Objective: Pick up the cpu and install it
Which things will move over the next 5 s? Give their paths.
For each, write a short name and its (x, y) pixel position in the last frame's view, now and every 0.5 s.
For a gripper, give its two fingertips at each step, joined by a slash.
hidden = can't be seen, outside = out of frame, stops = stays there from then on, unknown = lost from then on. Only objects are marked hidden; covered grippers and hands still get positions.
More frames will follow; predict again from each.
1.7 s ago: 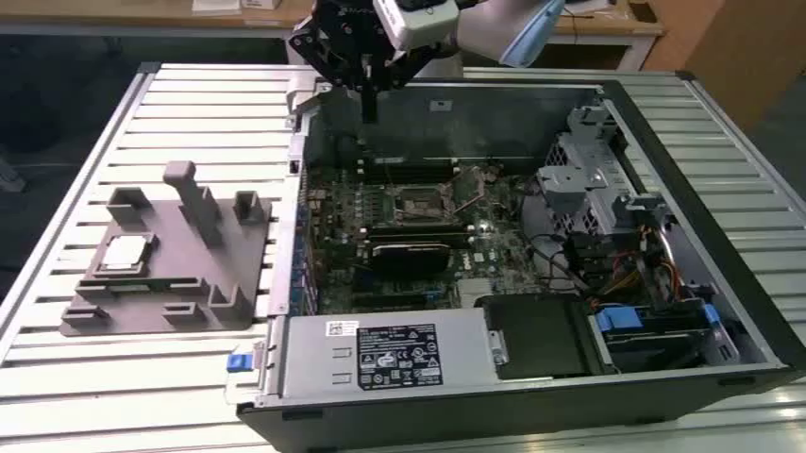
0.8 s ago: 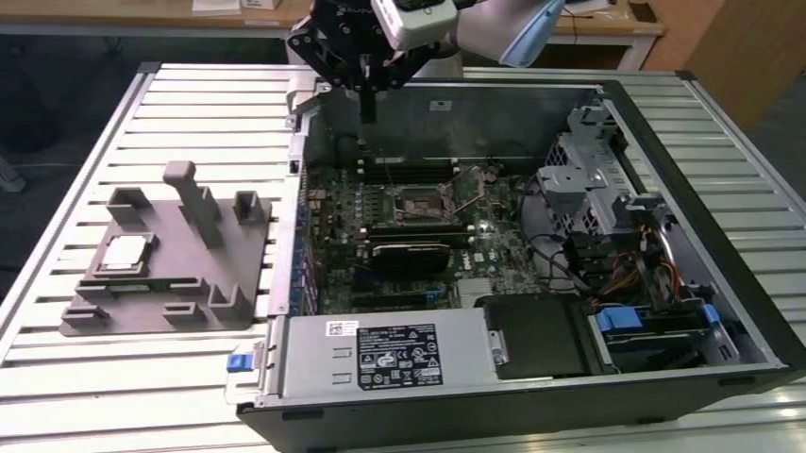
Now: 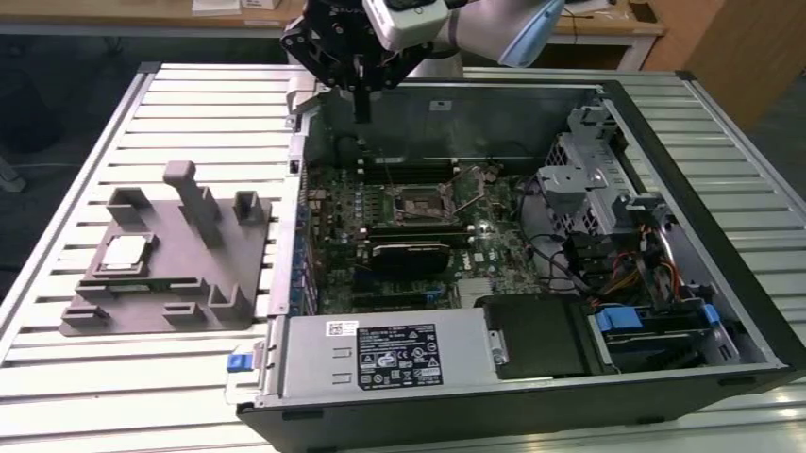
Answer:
gripper: (366, 128)/(365, 128) (360, 128)/(359, 128) (354, 128)/(354, 128) (349, 128)/(348, 128) (343, 128)/(342, 128) (336, 129)/(336, 129) (329, 129)/(329, 129) (323, 129)/(323, 129) (317, 129)/(317, 129) (311, 129)/(310, 129) (303, 129)/(303, 129)

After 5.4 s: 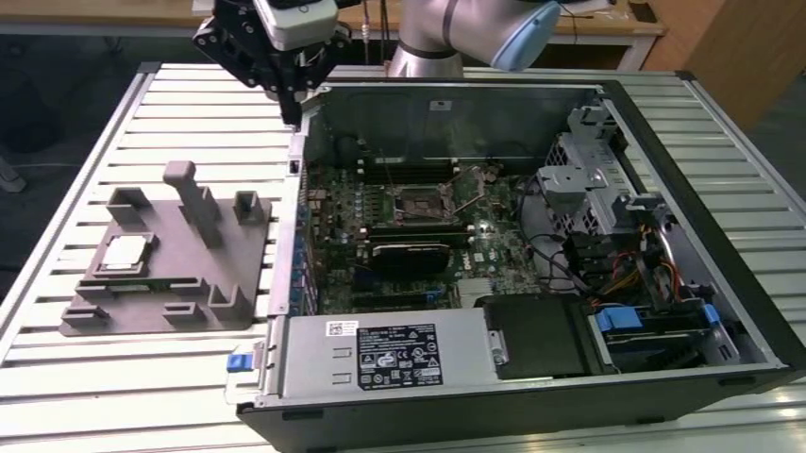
gripper: (298, 129)/(297, 129) (291, 129)/(290, 129) (284, 129)/(283, 129) (276, 129)/(276, 129) (270, 130)/(270, 130) (264, 130)/(264, 130) (258, 130)/(257, 130) (251, 130)/(250, 130) (243, 130)/(242, 130) (232, 131)/(232, 131) (223, 134)/(222, 134)

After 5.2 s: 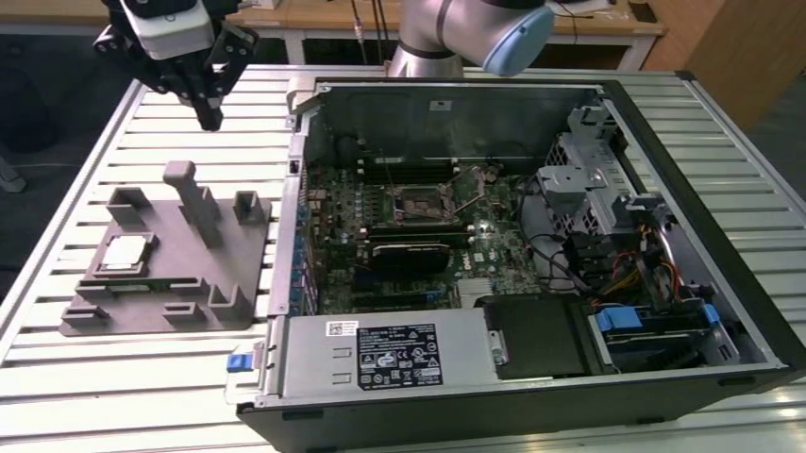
gripper: (219, 136)/(218, 136) (210, 138)/(209, 138) (199, 139)/(198, 139) (189, 141)/(188, 141) (179, 142)/(178, 142) (169, 144)/(168, 144) (159, 145)/(159, 145) (151, 147)/(150, 147) (143, 149)/(143, 149) (139, 155)/(139, 155) (137, 162)/(137, 162)

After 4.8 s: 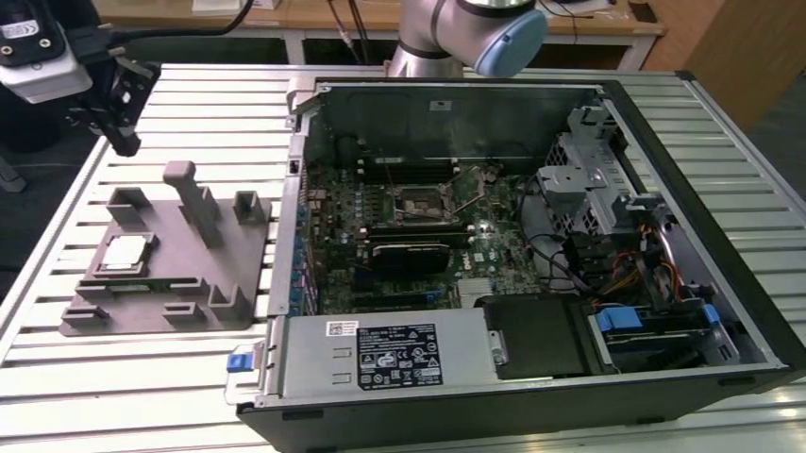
gripper: (138, 160)/(138, 160) (135, 166)/(135, 166) (132, 170)/(131, 170) (127, 175)/(126, 175) (124, 179)/(123, 179) (121, 181)/(121, 181) stops

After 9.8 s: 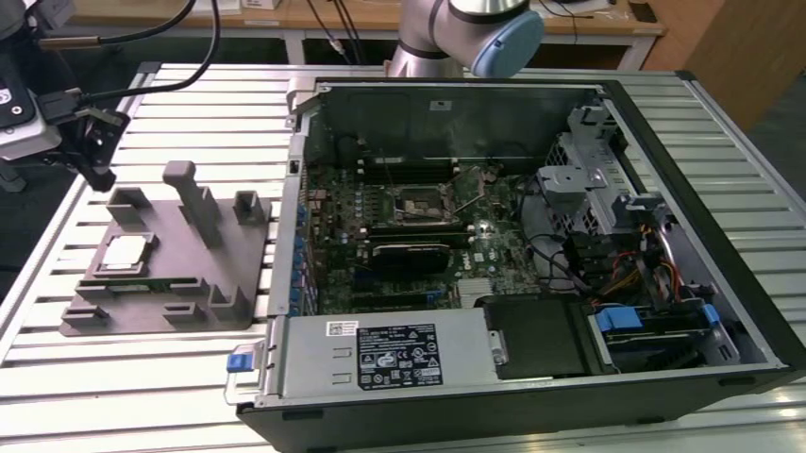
gripper: (114, 194)/(113, 194) (114, 196)/(113, 196) (115, 198)/(114, 198) (115, 201)/(115, 201) (116, 203)/(116, 203) (116, 207)/(116, 207) (115, 211)/(114, 211) (115, 218)/(114, 218) (116, 224)/(116, 224) (117, 229)/(116, 229) (117, 234)/(116, 234)

